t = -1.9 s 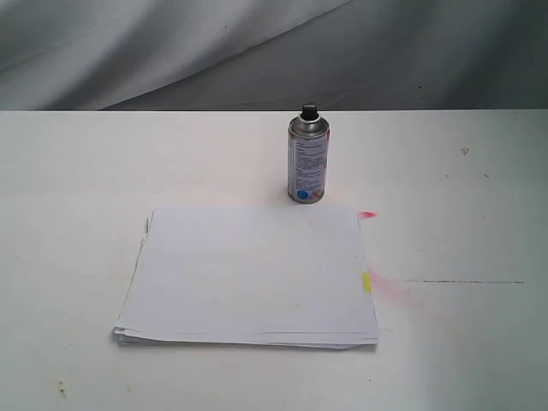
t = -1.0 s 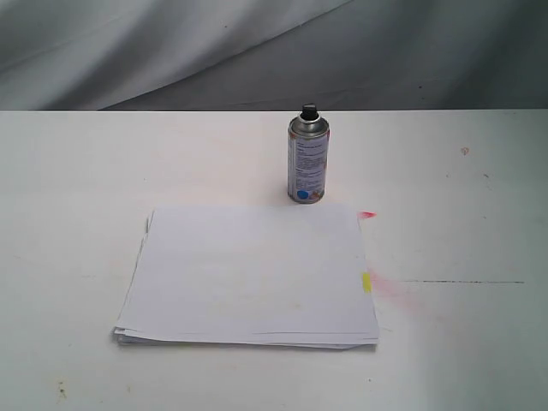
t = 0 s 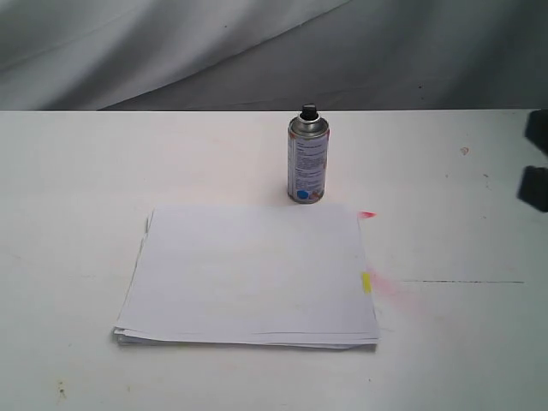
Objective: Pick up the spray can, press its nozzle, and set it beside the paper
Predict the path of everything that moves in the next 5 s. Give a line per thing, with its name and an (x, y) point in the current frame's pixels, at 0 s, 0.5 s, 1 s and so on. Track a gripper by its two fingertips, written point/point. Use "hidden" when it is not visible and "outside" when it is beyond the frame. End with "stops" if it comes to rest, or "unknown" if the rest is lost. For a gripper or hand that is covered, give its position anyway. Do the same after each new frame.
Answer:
spray can with black nozzle: (307, 158) (307, 158) (307, 158) (307, 158) (307, 158) (307, 158) (307, 158) (308, 158) (310, 145) (312, 129) (308, 129)
robot's right gripper: (524, 129)/(524, 129) (352, 144)/(352, 144) (344, 163)/(344, 163) (322, 169)/(322, 169) (306, 182)/(342, 169) (296, 187)/(353, 167) (293, 172)/(347, 156) (285, 160)/(338, 146) (292, 163)/(328, 152) (302, 131)/(339, 109) (286, 135)/(323, 94)

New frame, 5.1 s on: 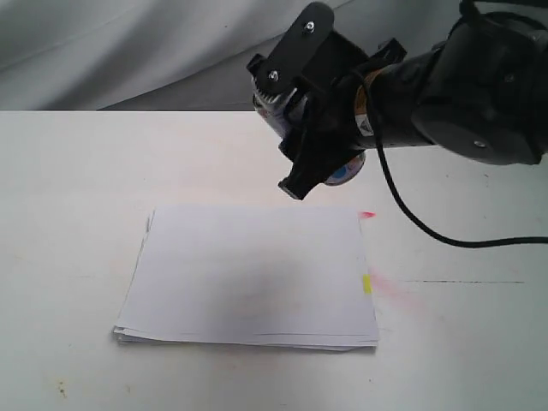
spray can with black nozzle: (307, 129) (307, 140) (304, 159) (305, 157) (306, 153) (307, 150) stops
robot's left gripper: outside outside outside outside outside outside (92, 71)/(92, 71) (122, 99)/(122, 99) (143, 64)/(143, 64) (168, 80)/(168, 80) (180, 145)/(180, 145)
robot's right gripper: (289, 147)/(323, 102) (291, 152)/(319, 100) (286, 193)/(303, 143) (287, 189)/(303, 139) (295, 185)/(309, 134) (296, 177)/(308, 126) stops

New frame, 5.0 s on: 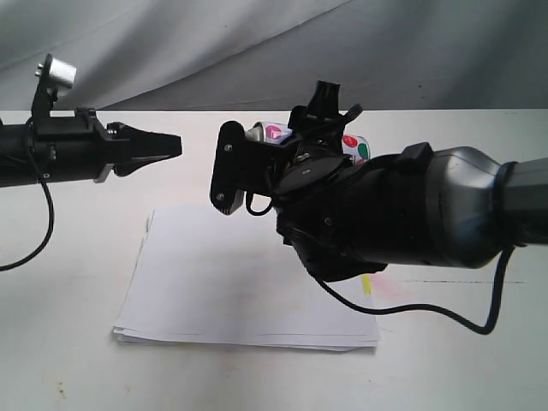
spray can with black nozzle: (307, 146) (307, 146) (307, 146) (307, 147) (307, 147) (312, 148) (321, 149) (321, 149) (321, 149) (318, 149) (309, 148)
robot's left gripper: (180, 145)/(180, 145) (185, 163)/(185, 163) (201, 158)/(201, 158) (203, 143)/(203, 143) (215, 154)/(215, 154) (240, 152)/(240, 152) (248, 153)/(248, 153) (249, 153)/(249, 153) (249, 153)/(249, 153) (245, 154)/(245, 154) (168, 140)/(168, 140)
robot's right gripper: (299, 176)/(310, 125) (301, 177)/(308, 126) (302, 178)/(307, 126) (303, 180)/(308, 128) (303, 180)/(308, 128) (307, 180)/(312, 128) (315, 180)/(321, 129) (315, 180)/(321, 129) (315, 180)/(321, 129) (314, 181)/(320, 129) (304, 180)/(308, 128)

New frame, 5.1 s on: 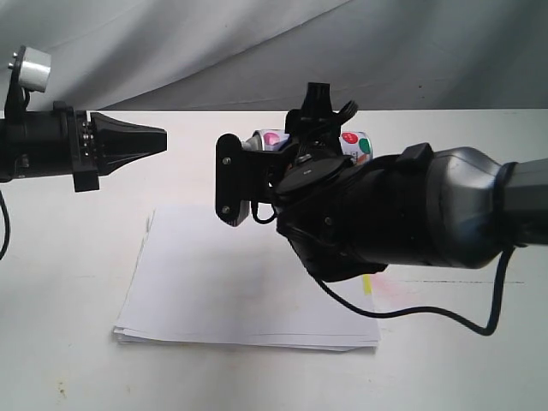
spray can with black nozzle: (307, 148) (315, 121) (363, 86) (407, 100) (386, 145) (378, 168) (390, 179) (394, 190) (394, 193) stops
robot's right gripper: (304, 180)/(308, 128) (300, 168)/(317, 117) (340, 69)/(400, 30) (379, 128)/(430, 107) (361, 162)/(399, 138) (366, 184)/(405, 168) (369, 184)/(409, 172) (371, 195)/(410, 184) (371, 195)/(410, 184) (364, 194)/(416, 179) (397, 108)/(464, 91)

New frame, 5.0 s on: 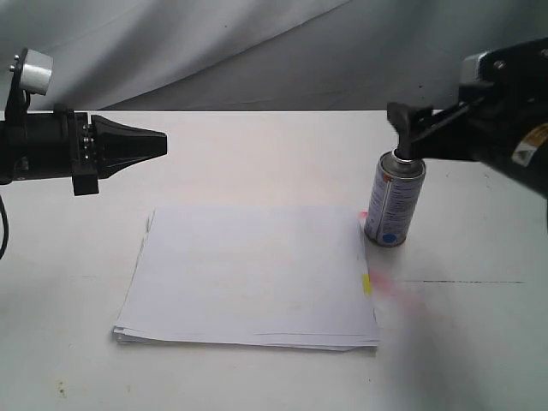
robot's left gripper: (168, 142)/(168, 142) (168, 142)/(168, 142) (158, 116)/(158, 116) (33, 103)/(33, 103) (8, 278)/(8, 278) (29, 288)/(29, 288) (28, 287)/(28, 287) (29, 288)/(29, 288) (29, 288)/(29, 288) (29, 288)/(29, 288) (20, 277)/(20, 277)
robot's right gripper: (397, 108)/(464, 91) (535, 45)/outside outside outside outside outside outside outside outside outside outside

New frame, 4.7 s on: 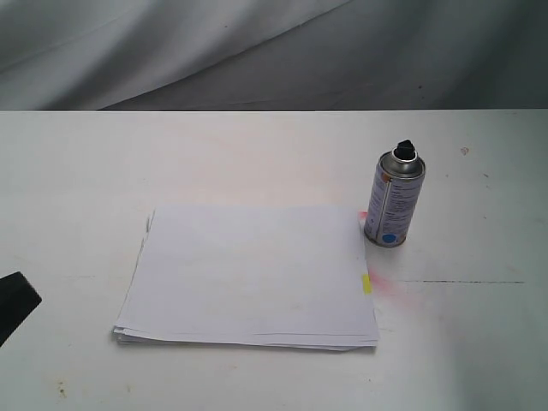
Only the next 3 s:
robot's left gripper: (29, 288)/(29, 288) (25, 285)/(25, 285) outside outside outside outside outside

